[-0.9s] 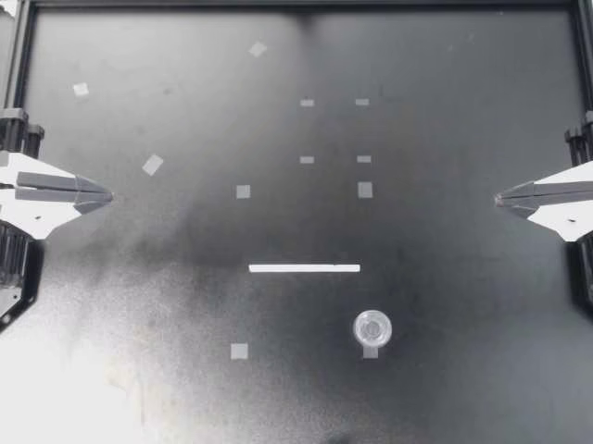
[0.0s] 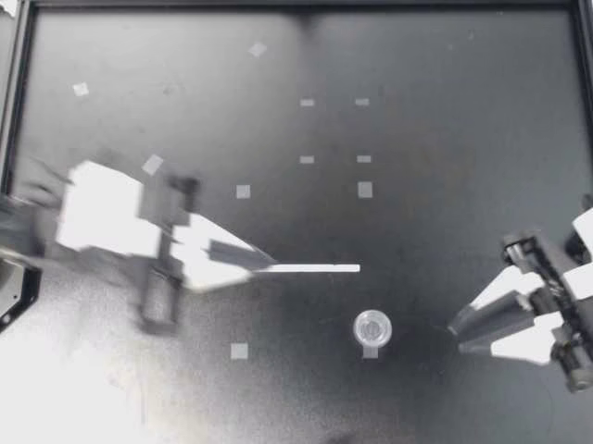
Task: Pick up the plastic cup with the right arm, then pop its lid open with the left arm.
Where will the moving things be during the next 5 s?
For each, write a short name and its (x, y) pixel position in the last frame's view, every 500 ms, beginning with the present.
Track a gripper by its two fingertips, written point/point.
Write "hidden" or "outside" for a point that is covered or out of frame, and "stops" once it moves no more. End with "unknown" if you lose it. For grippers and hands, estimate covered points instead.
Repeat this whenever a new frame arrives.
clear plastic cup: (372, 328) (372, 328) (372, 328) (372, 328) (372, 328) (372, 328) (373, 329) (373, 331) (374, 330) (377, 314) (365, 306)
clear round plastic lid: (372, 328) (372, 328) (372, 328) (372, 328) (372, 328) (372, 328) (370, 329) (365, 331) (365, 330) (372, 314) (363, 306)
left gripper: (276, 261)/(274, 265) (304, 284)/(302, 288) (332, 308)/(331, 312) (355, 326)/(354, 331) (359, 325)/(358, 329) (363, 323)/(362, 328) (365, 323)/(364, 328) (364, 324)/(363, 329) (358, 318)/(357, 323) (338, 296)/(341, 298) (342, 294)/(346, 294)
right gripper: (449, 327)/(460, 349) (433, 321)/(440, 346) (416, 314)/(421, 344) (401, 309)/(404, 343) (392, 310)/(395, 345) (383, 311)/(385, 347) (376, 314)/(376, 350) (369, 318)/(366, 354) (371, 318)/(371, 348) (377, 296)/(381, 334) (364, 287)/(367, 326)

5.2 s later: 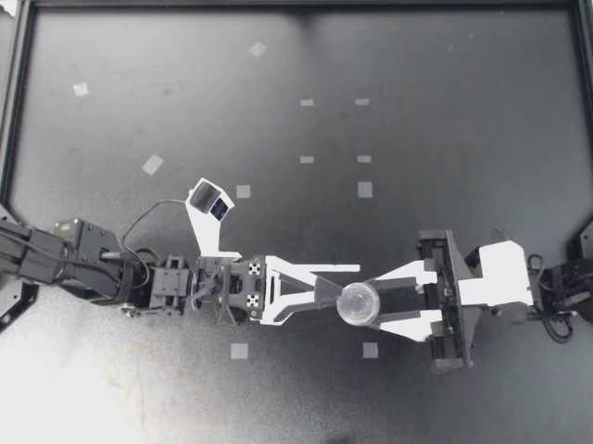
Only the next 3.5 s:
clear plastic cup: (359, 304) (369, 313) (384, 297) (388, 292) (384, 296) stops
clear round plastic lid: (357, 303) (364, 291) (303, 249) stops
left gripper: (347, 295)/(350, 295) (347, 294)/(353, 297) (326, 272)/(322, 314) (306, 263)/(302, 317) (310, 261)/(308, 317) stops
right gripper: (357, 285)/(359, 324) (368, 296)/(370, 334) (376, 282)/(370, 321) (380, 277)/(372, 316) (375, 280)/(368, 319) stops

